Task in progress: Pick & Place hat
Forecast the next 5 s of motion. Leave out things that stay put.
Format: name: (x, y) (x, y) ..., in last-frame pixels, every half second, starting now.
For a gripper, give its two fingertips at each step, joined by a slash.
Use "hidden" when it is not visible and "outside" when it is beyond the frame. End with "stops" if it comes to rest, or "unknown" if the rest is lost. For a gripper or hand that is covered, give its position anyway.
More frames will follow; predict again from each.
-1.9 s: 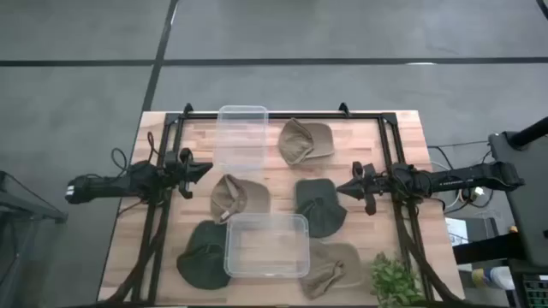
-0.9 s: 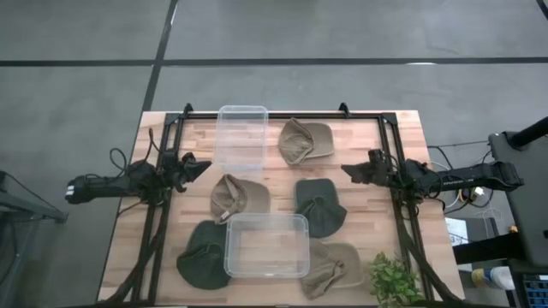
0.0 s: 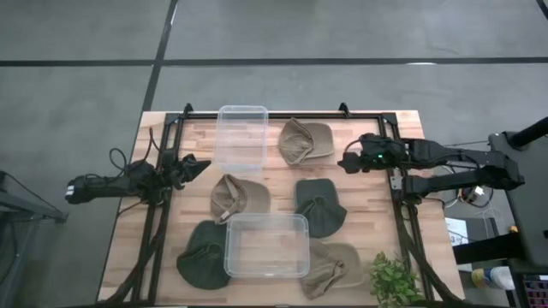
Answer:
dark green cap: (319, 208) (319, 208) (318, 208) (318, 208) (319, 207) (320, 188) (309, 188) (295, 195) (282, 207) (277, 228) (274, 246)
robot's right gripper: (337, 165)/(345, 165) (332, 182)/(341, 180) (330, 192)/(338, 188) (326, 191)/(332, 189) (325, 187)/(326, 187) (324, 167)/(324, 167) (325, 145)/(325, 145) (306, 146)/(306, 146) (276, 179)/(276, 178) (268, 207)/(268, 206) (267, 218)/(267, 218)

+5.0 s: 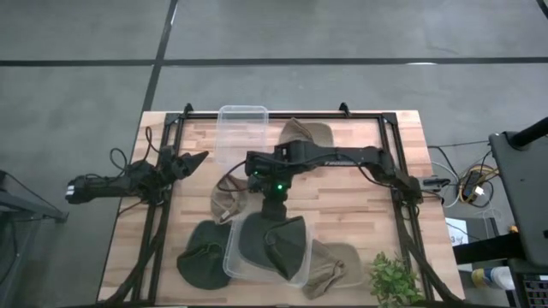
dark green cap: (205, 256) (205, 256) (205, 256) (205, 256) (205, 256) (205, 256) (205, 256) (205, 256) (205, 257) (200, 264) (190, 267)
robot's left gripper: (209, 154)/(209, 154) (209, 155)/(209, 155) (209, 157)/(209, 157) (215, 174)/(213, 173) (202, 193)/(203, 193) (192, 207)/(196, 209) (191, 217)/(196, 220) (197, 220)/(202, 223) (200, 223)/(204, 225) (201, 229)/(201, 229) (194, 231)/(194, 231)
robot's right gripper: (267, 218)/(267, 218) (267, 226)/(268, 225) (261, 231)/(263, 221) (259, 224)/(260, 213) (261, 221)/(261, 210) (261, 221)/(261, 210) (260, 220)/(260, 210) (259, 220)/(259, 210) (258, 220)/(259, 209) stops

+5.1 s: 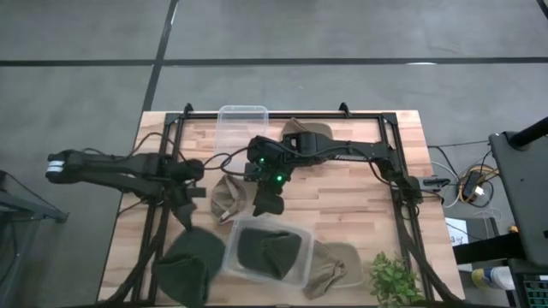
dark green cap: (188, 267) (185, 262) (199, 249) (213, 236) (227, 223) (240, 184) (251, 164) (256, 164) (259, 171) (266, 195) (267, 229)
robot's left gripper: (189, 231)/(189, 231) (185, 228)/(185, 228) (176, 227)/(177, 227) (199, 211)/(199, 211) (210, 191)/(210, 191) (214, 167)/(214, 167) (223, 148)/(223, 148) (223, 147)/(223, 147) (223, 144)/(223, 147) (204, 126)/(204, 131) (188, 112)/(187, 117)
robot's right gripper: (254, 216)/(254, 206) (246, 210)/(246, 200) (246, 209)/(246, 200) (244, 208)/(244, 199) (242, 194)/(243, 187) (253, 150)/(256, 144) (254, 137)/(260, 132) (261, 142)/(263, 140) (268, 146)/(268, 146) (270, 170)/(270, 170) (263, 206)/(263, 206)

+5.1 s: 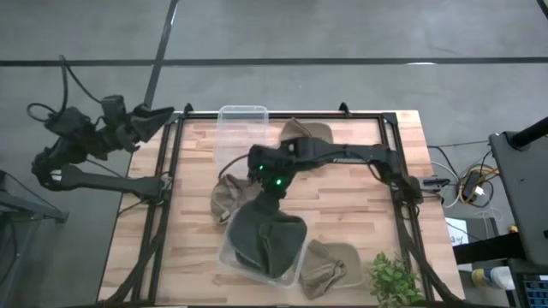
dark green cap: (267, 236) (269, 245) stops
robot's right gripper: (262, 212)/(262, 212) (263, 224)/(263, 223) (258, 229)/(262, 221) (259, 217)/(262, 208) (257, 197)/(261, 189) (264, 189)/(269, 181) (282, 197)/(285, 190) (296, 185)/(300, 179) (320, 162)/(326, 164) (330, 154)/(335, 160) (325, 152)/(329, 159)

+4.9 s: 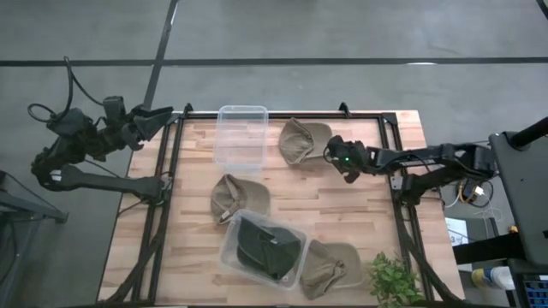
tan cap: (305, 141) (305, 141) (303, 142) (306, 137) (295, 128) (271, 119) (241, 113) (240, 128) (242, 135) (244, 138) (246, 141)
robot's right gripper: (327, 154)/(330, 160) (324, 151)/(327, 157) (324, 149)/(324, 150) (325, 133)/(326, 133) (327, 119)/(327, 119) (300, 105)/(301, 105) (262, 99)/(262, 99) (255, 114)/(255, 114) (257, 119)/(257, 119) (250, 115)/(258, 114) (253, 126)/(260, 122)

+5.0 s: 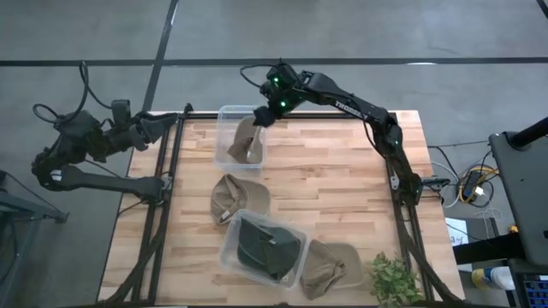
tan cap: (329, 268) (329, 268) (329, 268) (329, 268) (329, 268) (329, 268) (330, 268) (334, 267) (338, 266) (347, 257) (334, 239)
robot's right gripper: (253, 126)/(260, 122) (292, 172)/(294, 163) (316, 211)/(318, 201) (344, 237)/(344, 226) (347, 244)/(346, 232) (348, 247)/(346, 236) (343, 252)/(341, 243) (347, 248)/(347, 248) (356, 242)/(356, 242) (361, 236)/(361, 235) (352, 222)/(352, 222)

